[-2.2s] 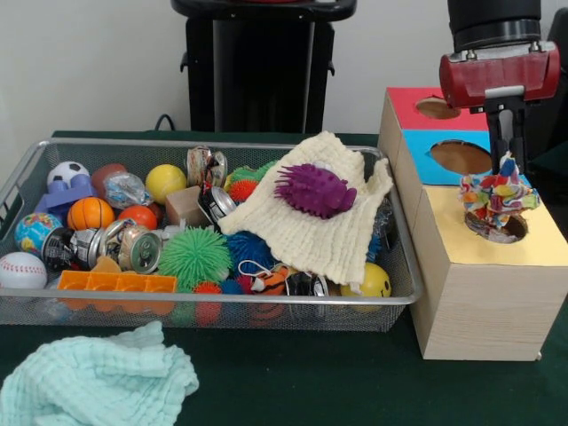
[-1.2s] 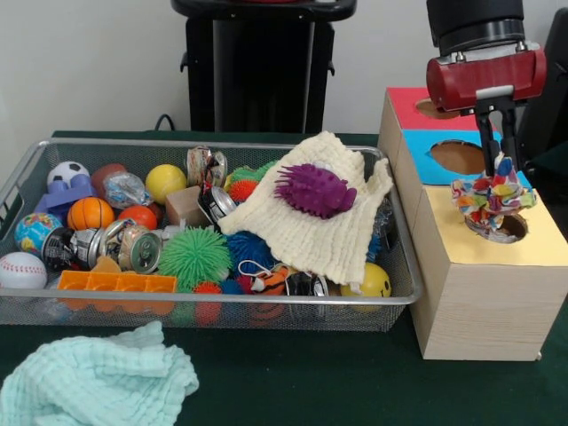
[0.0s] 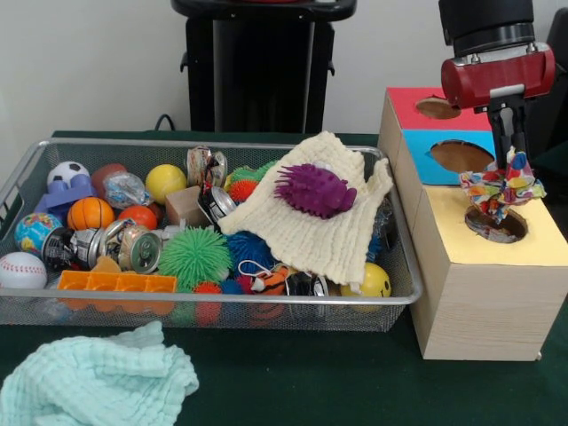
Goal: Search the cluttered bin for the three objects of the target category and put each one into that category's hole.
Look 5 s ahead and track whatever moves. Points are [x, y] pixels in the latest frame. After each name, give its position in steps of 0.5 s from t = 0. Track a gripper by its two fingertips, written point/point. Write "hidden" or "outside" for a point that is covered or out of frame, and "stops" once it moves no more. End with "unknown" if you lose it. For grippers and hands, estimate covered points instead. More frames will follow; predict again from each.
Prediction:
crumpled multicolored paper: [501, 187] [503, 186] [516, 173] [519, 178] [517, 191] [512, 199] [507, 205] [503, 212] stops
gripper: [510, 167]/[510, 167] [511, 166]/[511, 166] [523, 153]/[523, 153] [527, 156]/[527, 156] [524, 171]/[524, 171] [519, 178]/[519, 178] [536, 175]/[497, 182] [535, 175]/[496, 182] [550, 149]/[509, 157] [540, 128]/[540, 128] [536, 129]/[536, 129]

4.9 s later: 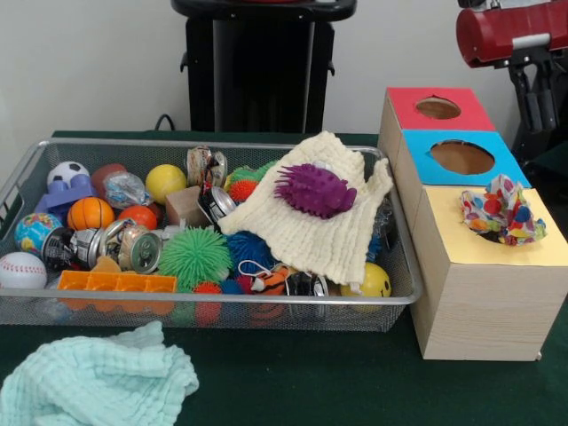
gripper: [537, 128]/[537, 128] [521, 141]/[521, 141] [493, 160]/[493, 160] [477, 165]/[477, 165] [468, 159]/[468, 159] [508, 144]/[508, 144] outside [559, 149]/[559, 149] [519, 157]/[519, 157] [513, 161]/[513, 161] [504, 177]/[504, 177]

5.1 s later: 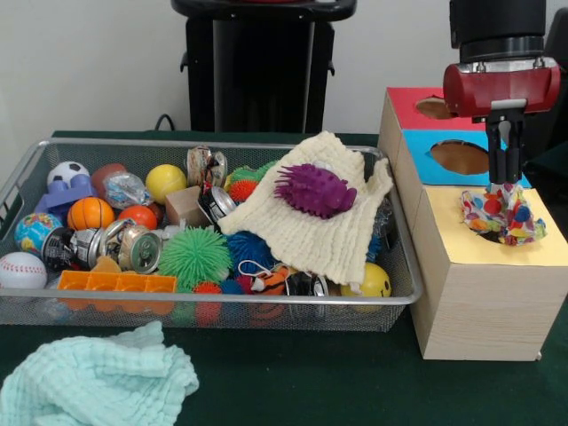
crumpled multicolored paper: [503, 213] [503, 214] [503, 214] [504, 213] [502, 216] [501, 218] [501, 220] [501, 220] [501, 219] [502, 227] [503, 237]
gripper: [500, 182]/[500, 182] [498, 186]/[498, 186] [509, 183]/[509, 183] [525, 190]/[525, 190] [508, 202]/[508, 202] [483, 208]/[483, 208] [486, 208]/[486, 208] [487, 208]/[487, 208] [490, 210]/[490, 210] [500, 236]/[500, 236] [507, 270]/[507, 270]

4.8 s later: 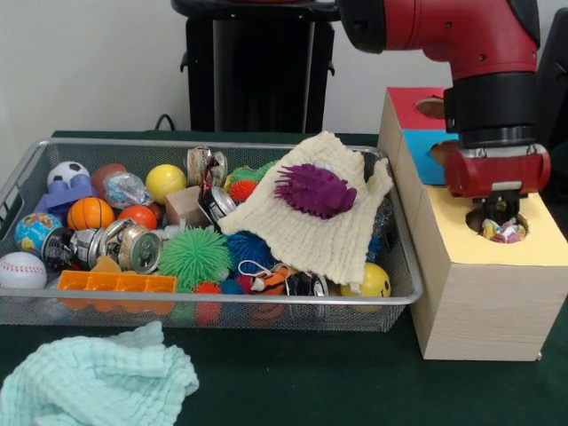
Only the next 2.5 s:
crumpled multicolored paper: [502, 234] [505, 241] [508, 219] [497, 245] stops
gripper: [500, 258]/[500, 258] [509, 271]/[509, 271] [499, 211]/[499, 211] [520, 111]/[520, 111] [532, 93]/[532, 93] [415, 107]/[415, 107]

